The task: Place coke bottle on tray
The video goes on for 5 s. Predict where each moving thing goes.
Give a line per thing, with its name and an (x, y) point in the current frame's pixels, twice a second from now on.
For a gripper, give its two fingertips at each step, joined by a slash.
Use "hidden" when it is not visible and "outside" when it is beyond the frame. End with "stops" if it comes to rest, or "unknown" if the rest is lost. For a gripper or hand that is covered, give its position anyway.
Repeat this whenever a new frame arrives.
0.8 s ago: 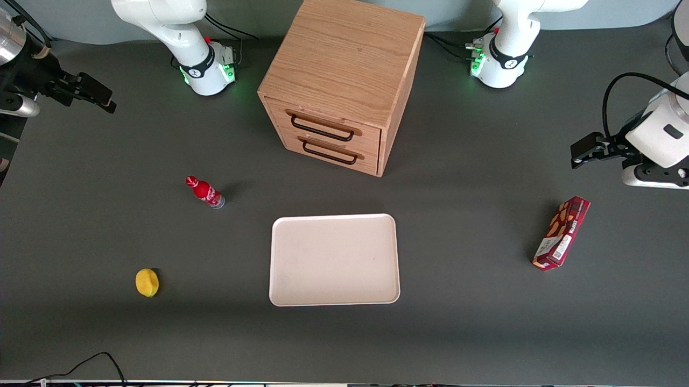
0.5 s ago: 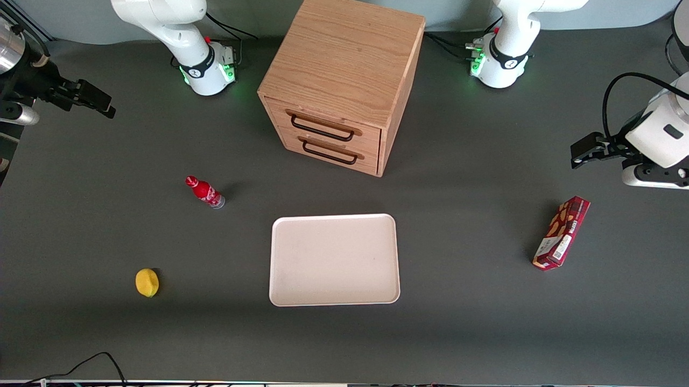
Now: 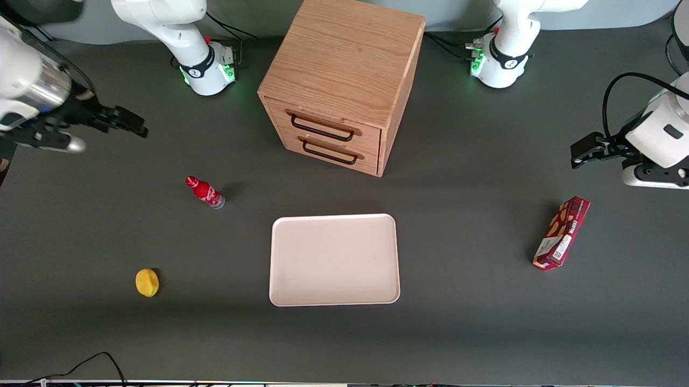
red coke bottle: (207, 192) (207, 192) (207, 192) (207, 192) (174, 177) (202, 208) (261, 265) (275, 275) stops
gripper: (111, 130)/(146, 134) (168, 173)/(197, 177) (183, 184)/(204, 187) (190, 185)/(199, 186) (150, 165)/(162, 167) (171, 194)/(183, 199) (247, 263)/(256, 271) (264, 267)/(272, 275) (255, 259)/(275, 277) (165, 196)/(203, 211) (80, 140)/(120, 149)

